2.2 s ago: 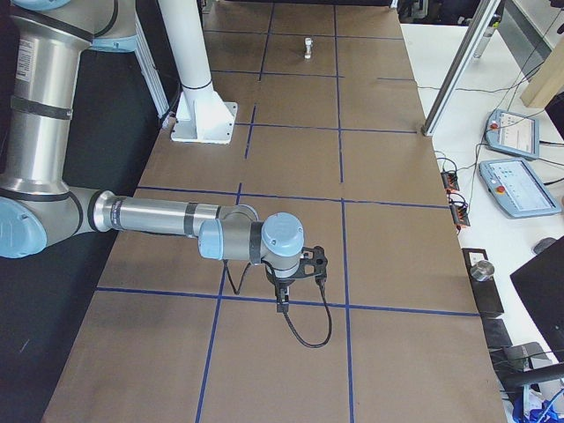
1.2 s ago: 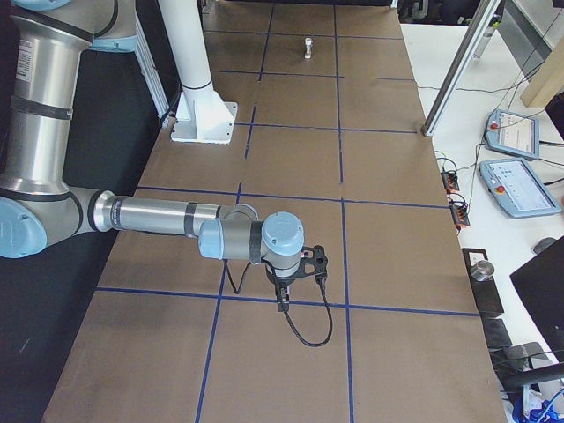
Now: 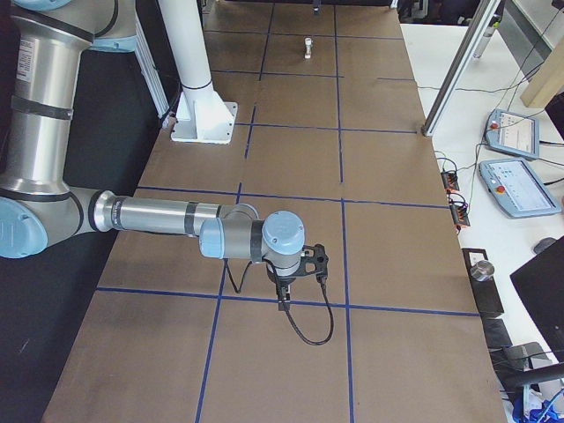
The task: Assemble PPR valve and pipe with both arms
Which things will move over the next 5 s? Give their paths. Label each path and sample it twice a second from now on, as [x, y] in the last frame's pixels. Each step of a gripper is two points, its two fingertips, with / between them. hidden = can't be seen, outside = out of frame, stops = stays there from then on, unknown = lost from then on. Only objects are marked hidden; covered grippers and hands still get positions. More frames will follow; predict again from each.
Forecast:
white PPR valve: [308, 48] [308, 48] [308, 48] [308, 48] [308, 48] [308, 51] [310, 70] [312, 88] [313, 105] [311, 110] [308, 115]
robot's left gripper: [318, 9]/[316, 15] [315, 28]/[314, 35] [310, 38]/[308, 46] [309, 40]/[307, 47] [308, 43]/[307, 47] [308, 39]/[307, 42] [310, 47]/[311, 51] [312, 79]/[312, 84] [313, 100]/[313, 105] [308, 109]/[307, 115] [306, 110]/[306, 116]

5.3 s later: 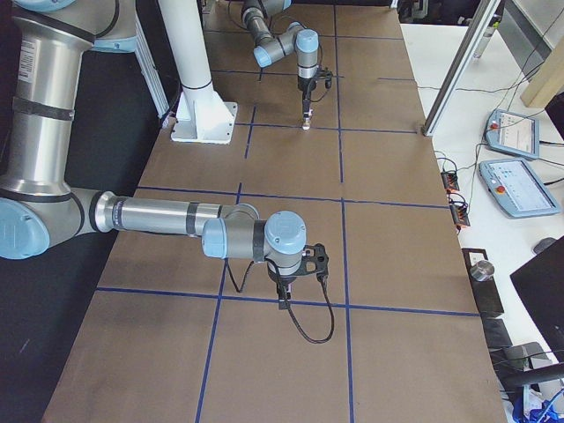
robot's left gripper: [307, 106]/[305, 116] [308, 92]/[307, 103] [312, 57]/[306, 66] [320, 16]/[313, 24] outside outside stops
robot's right gripper: [281, 270]/[283, 301] [287, 265]/[290, 296] [296, 255]/[302, 285] [307, 234]/[316, 263] [316, 206]/[324, 233] [307, 197]/[312, 221] [298, 210]/[303, 232] [294, 218]/[299, 239] [289, 220]/[294, 241] stops

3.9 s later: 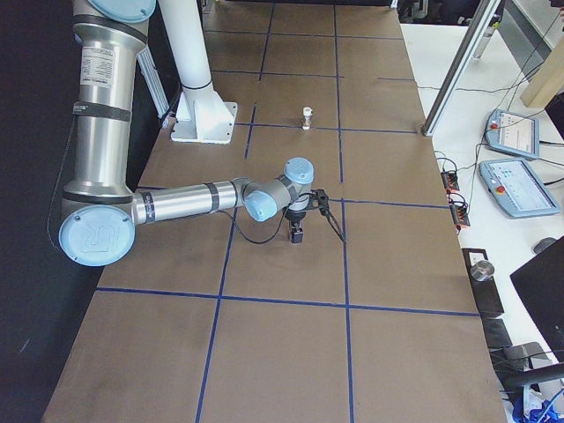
small chrome pipe fitting: [293, 234] [293, 234] [293, 234] [296, 226] [307, 191] [316, 155] [313, 118] [314, 105] [312, 99] [309, 103] [308, 104]
robot's right gripper: [290, 220]/[295, 241] [290, 222]/[295, 243] [290, 222]/[296, 242] [292, 229]/[294, 235] [299, 204]/[301, 210] [316, 149]/[316, 155] [312, 111]/[311, 116] [313, 96]/[309, 100] [314, 97]/[310, 100] [309, 100]/[306, 103] [309, 101]/[305, 104]

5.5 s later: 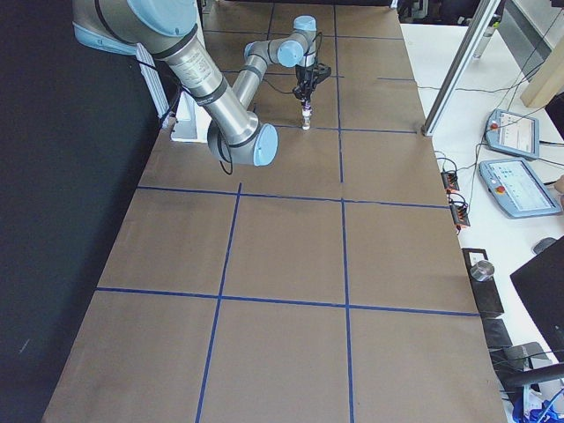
robot's right gripper: [307, 103]/[304, 105] [306, 104]/[302, 107] [307, 106]/[303, 109] [309, 104]/[301, 111] [314, 98]/[303, 109] [330, 104]/[322, 117] [350, 137]/[350, 153] [350, 192]/[357, 214] [318, 251]/[328, 279] [288, 275]/[294, 306] [289, 275]/[295, 306]

